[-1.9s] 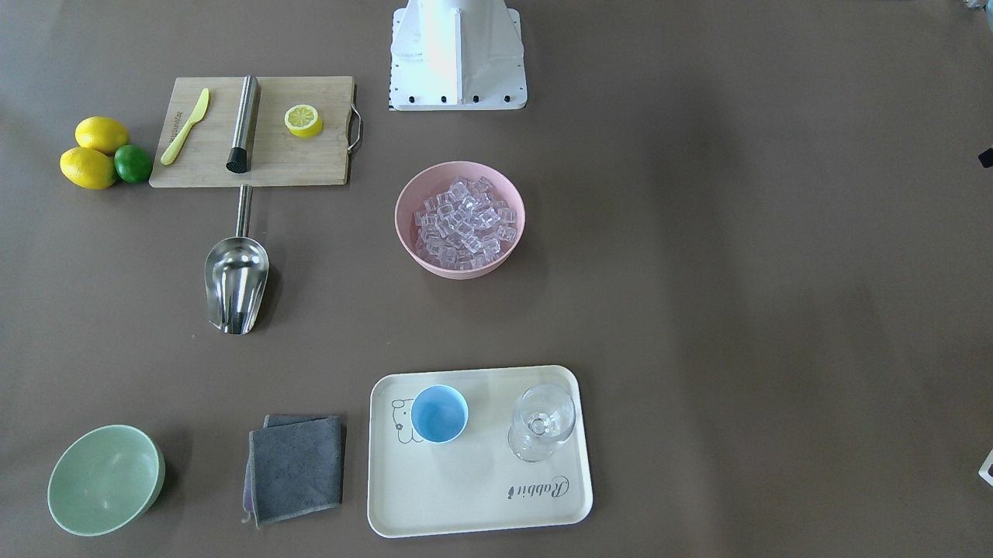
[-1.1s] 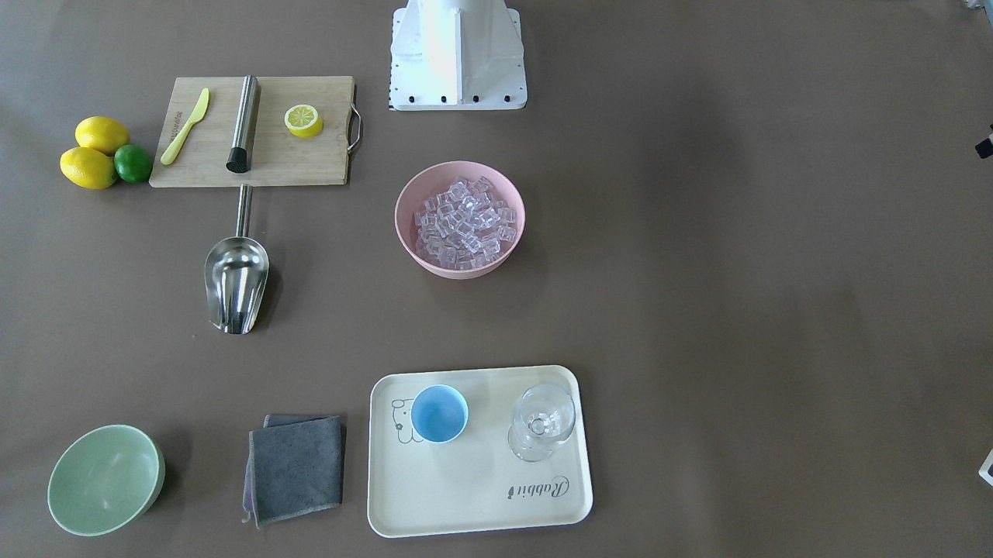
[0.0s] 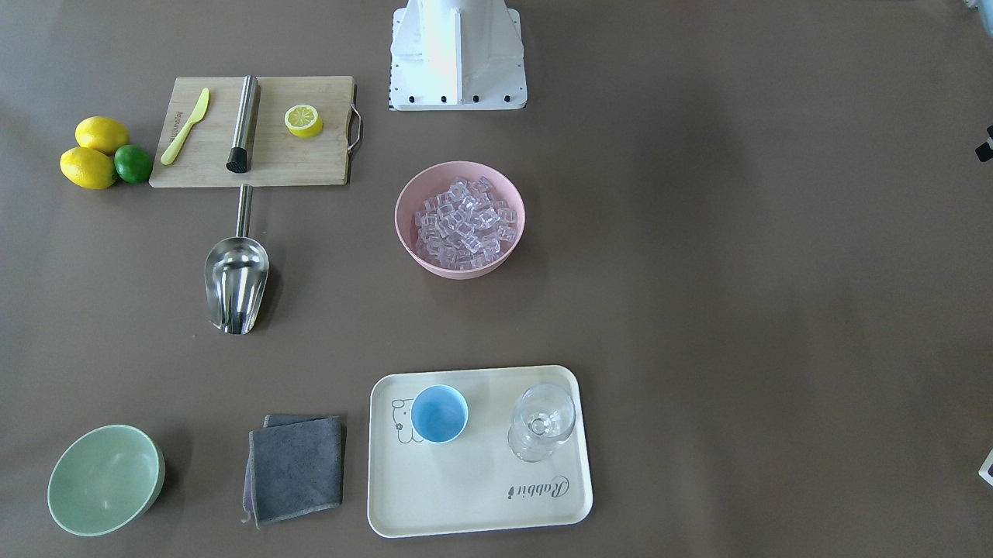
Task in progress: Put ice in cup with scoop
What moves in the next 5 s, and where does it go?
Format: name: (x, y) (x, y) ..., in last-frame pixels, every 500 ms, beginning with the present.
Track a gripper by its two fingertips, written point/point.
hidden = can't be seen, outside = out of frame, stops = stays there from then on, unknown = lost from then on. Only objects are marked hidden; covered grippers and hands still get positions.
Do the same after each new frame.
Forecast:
robot's left gripper: outside/(972, 155) outside/(967, 162) (958, 187)/(897, 174) (861, 203)/(808, 169) (773, 204)/(734, 161) (727, 208)/(695, 162) (682, 206)/(655, 160) (632, 203)/(611, 158) (597, 201)/(580, 157) (587, 238)/(568, 195) (576, 255)/(563, 215)
robot's right gripper: outside outside (70, 198)/(4, 200) (214, 184)/(154, 183) (252, 195)/(195, 195) (263, 206)/(210, 206) (266, 203)/(216, 205) (266, 202)/(221, 204) (267, 205)/(223, 207) (265, 209)/(226, 210) (252, 210)/(240, 210)

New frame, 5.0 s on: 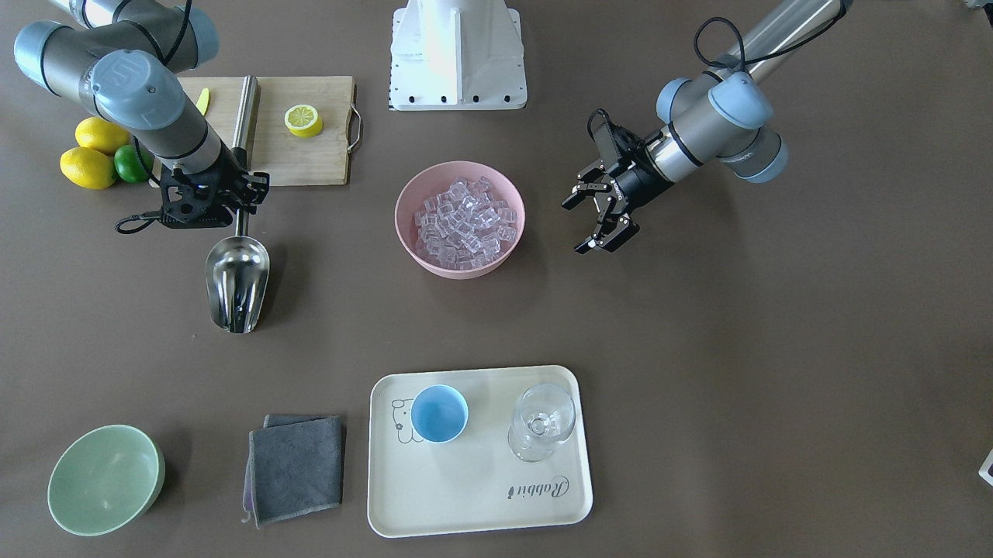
metal ice scoop: (237, 273) (227, 269) (199, 276) (171, 283) (189, 258) (214, 233) (278, 199) (343, 165) (383, 151) (389, 161) (399, 157)
robot's left gripper: (576, 255)/(563, 215) (562, 258)/(550, 217) (559, 256)/(545, 214) (554, 255)/(541, 213) (557, 251)/(543, 208) stops
robot's right gripper: (252, 210)/(240, 210) (242, 203)/(229, 204) (171, 218)/(156, 222) (141, 222)/(128, 230) (127, 198)/(114, 208) (204, 133)/(193, 144) (289, 84)/(281, 95) (312, 87)/(303, 98) (323, 101)/(314, 111) (336, 101)/(328, 111) (343, 100)/(336, 110)

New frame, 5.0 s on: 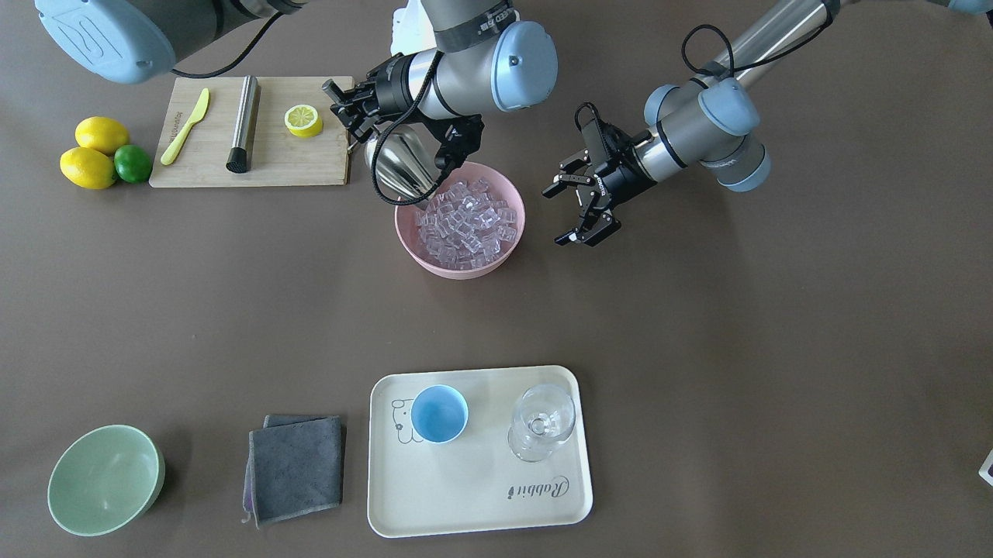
metal ice scoop: (399, 157) (403, 161) (416, 176) (430, 192) (444, 208) (446, 206) (446, 203) (447, 200) (454, 190) (461, 180) (458, 160)
pink bowl of ice: (459, 220) (459, 220) (462, 222) (464, 224) (467, 226) (465, 223) (462, 220) (459, 217) (470, 218) (480, 219) (481, 221)
clear ice cubes: (462, 222) (462, 222) (471, 225) (479, 229) (488, 232) (486, 225) (483, 216) (479, 208) (480, 196) (481, 183) (476, 162)
robot's left gripper: (556, 246)/(543, 204) (556, 246)/(544, 204) (557, 247)/(544, 205) (557, 249)/(544, 207) (555, 252)/(542, 209) (555, 258)/(541, 215) (564, 264)/(549, 220) (561, 265)/(547, 220) (559, 263)/(545, 217) (570, 265)/(556, 218) (574, 264)/(560, 218)
robot's right gripper: (343, 100)/(336, 110) (345, 108)/(338, 118) (363, 134)/(356, 144) (379, 160)/(373, 170) (375, 178)/(370, 188) (377, 189)/(372, 199) (380, 189)/(377, 199) (375, 194)/(372, 204) (382, 197)/(379, 207) (390, 186)/(388, 196) (385, 160)/(383, 171)

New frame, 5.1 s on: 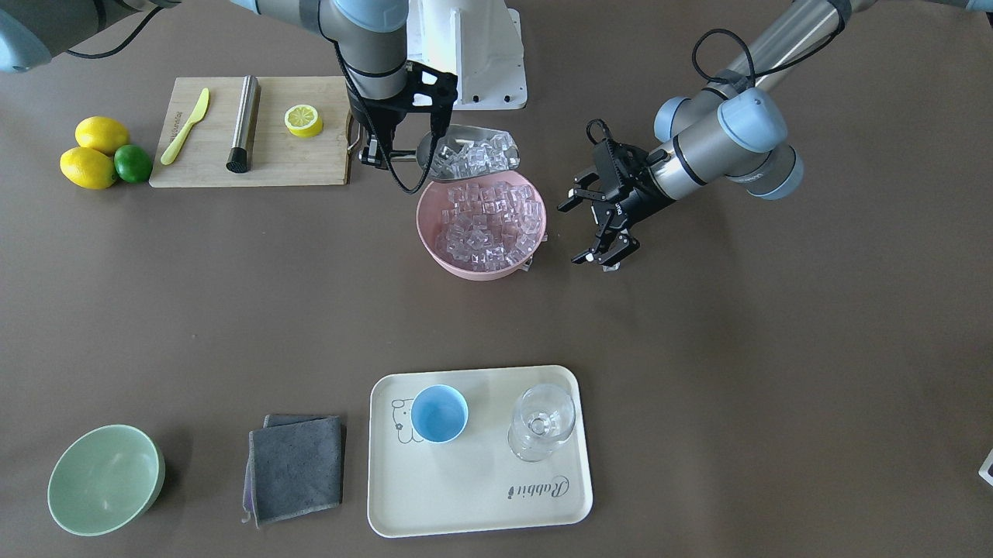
metal ice scoop: (458, 155) (433, 142) (383, 178) (329, 218) (322, 235) (328, 244) (335, 254) (364, 276) (398, 301) (409, 313) (417, 324)
clear ice cubes: (475, 157) (450, 147) (398, 188) (342, 235) (332, 253) (337, 261) (342, 269) (369, 292) (401, 318) (412, 331) (420, 342)
robot's left gripper: (574, 264)/(559, 217) (571, 252)/(558, 205) (588, 241)/(573, 194) (626, 230)/(604, 183) (673, 224)/(644, 180) (735, 218)/(697, 177) (832, 207)/(782, 177) (914, 196)/(860, 181) (933, 195)/(882, 185) (940, 194)/(888, 185) (951, 192)/(899, 185)
robot's right gripper: (384, 152)/(381, 163) (367, 133)/(363, 144) (323, 149)/(314, 159) (286, 176)/(273, 182) (292, 168)/(277, 172) (296, 172)/(281, 175) (324, 178)/(309, 180) (373, 187)/(358, 190) (401, 210)/(386, 212) (411, 245)/(396, 247) (419, 253)/(404, 255)

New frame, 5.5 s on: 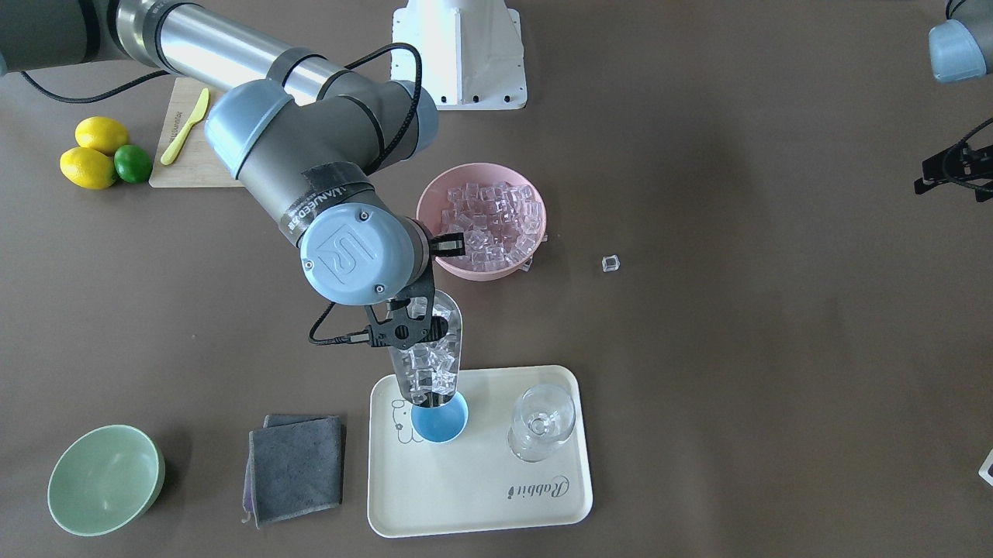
metal ice scoop: (425, 335) (433, 326) (441, 318) (447, 312) (445, 314) (444, 316) (441, 312) (436, 306) stops
clear ice cubes: (428, 353) (436, 345) (443, 337) (448, 333) (447, 337) (446, 341) (443, 341) (439, 337) (440, 341) (440, 357) (439, 377)
robot's left gripper: (971, 194)/(916, 188) (977, 196)/(922, 191) outside/(946, 186) outside/(966, 175) outside/(986, 167) stops
robot's right gripper: (427, 246)/(413, 248) (436, 237)/(421, 238) (445, 229)/(430, 229) (461, 218)/(447, 219) (468, 214)/(453, 215) (462, 218)/(447, 219) (456, 217)/(442, 218) (447, 211)/(434, 212) stops

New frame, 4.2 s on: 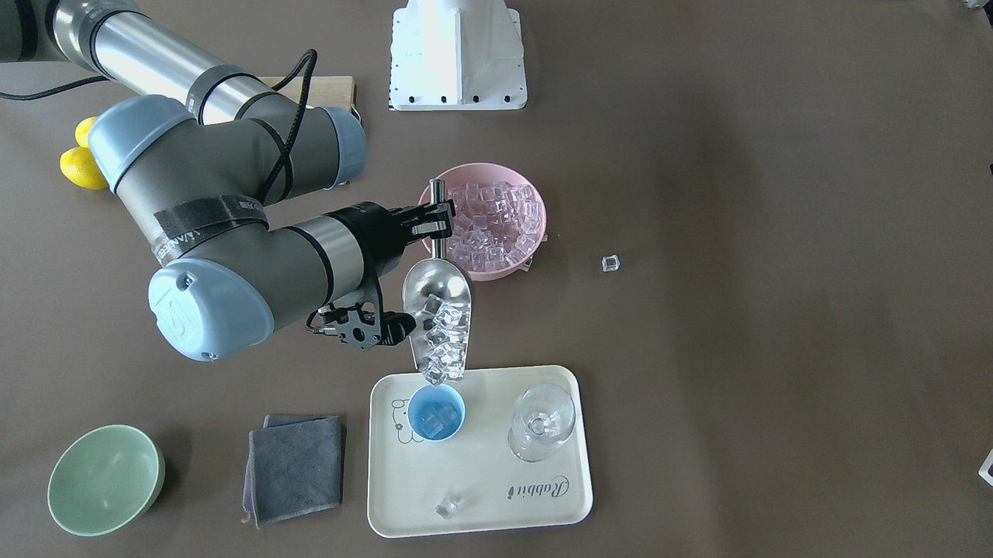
metal ice scoop: (438, 302) (436, 303) (435, 303) (434, 303) (431, 302) (428, 301) (427, 299) (425, 298) (356, 285) (297, 272) (259, 255)
clear ice cubes: (441, 344) (439, 364) (438, 384) (437, 400) (437, 408) stops
robot's right gripper: (450, 207)/(437, 208) (449, 207)/(436, 208) (443, 210)/(430, 212) (448, 207)/(435, 209) (445, 206)/(433, 207) (441, 205)/(430, 206) (441, 205)/(430, 206) (433, 203)/(421, 205) (384, 196)/(371, 199) (302, 184)/(289, 186) (260, 180)/(247, 183)

